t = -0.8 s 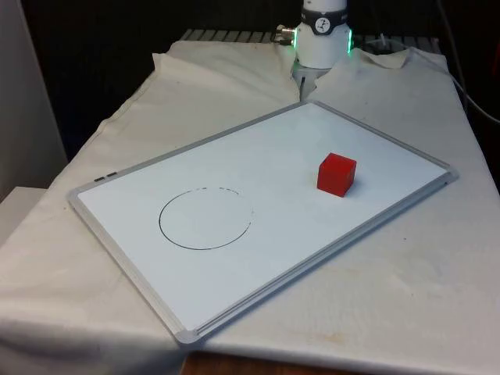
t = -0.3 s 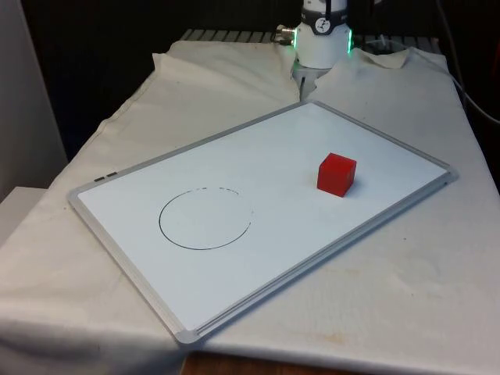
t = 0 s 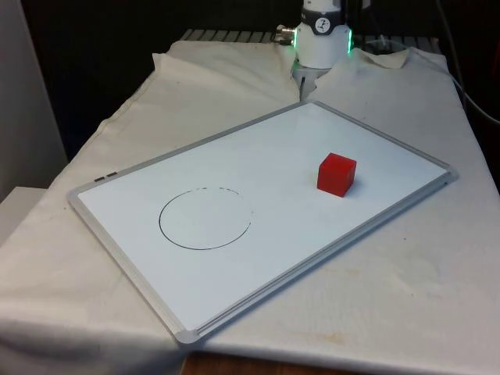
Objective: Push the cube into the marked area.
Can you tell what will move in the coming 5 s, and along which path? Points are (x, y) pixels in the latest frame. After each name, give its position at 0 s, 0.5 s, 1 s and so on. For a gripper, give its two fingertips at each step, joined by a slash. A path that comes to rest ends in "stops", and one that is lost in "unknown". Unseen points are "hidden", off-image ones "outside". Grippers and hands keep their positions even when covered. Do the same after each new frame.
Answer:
red cube: (337, 174) (337, 174) (337, 174) (337, 174) (337, 174) (337, 174) (336, 175) (333, 178) (326, 184) (320, 190) (310, 196)
black robot gripper: (350, 28)/(355, 28) (374, 53)/(380, 53) (382, 89)/(387, 89) (385, 123)/(390, 123) (375, 148)/(379, 149) (368, 164)/(372, 165) (358, 168)/(362, 169) (348, 173)/(353, 174) (338, 177)/(343, 178) (337, 188)/(342, 190) (331, 205)/(336, 207)

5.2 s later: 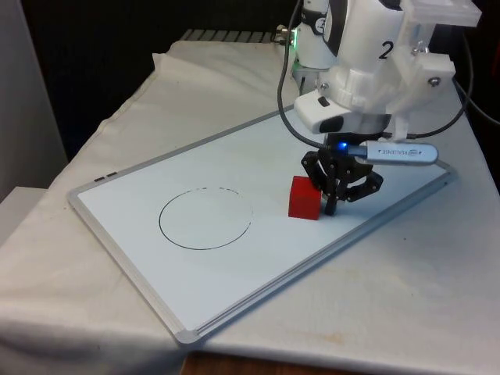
red cube: (305, 198) (287, 195) (270, 192) (251, 198) (238, 197) (223, 192) stops
black robot gripper: (327, 213)/(331, 214) (308, 203)/(312, 205) (287, 194)/(291, 195) (269, 200)/(273, 202) (254, 204)/(258, 206) (237, 199)/(242, 201) (241, 199)/(246, 202) (260, 188)/(264, 192) (274, 164)/(280, 168) (281, 133)/(286, 137) (280, 106)/(285, 110)

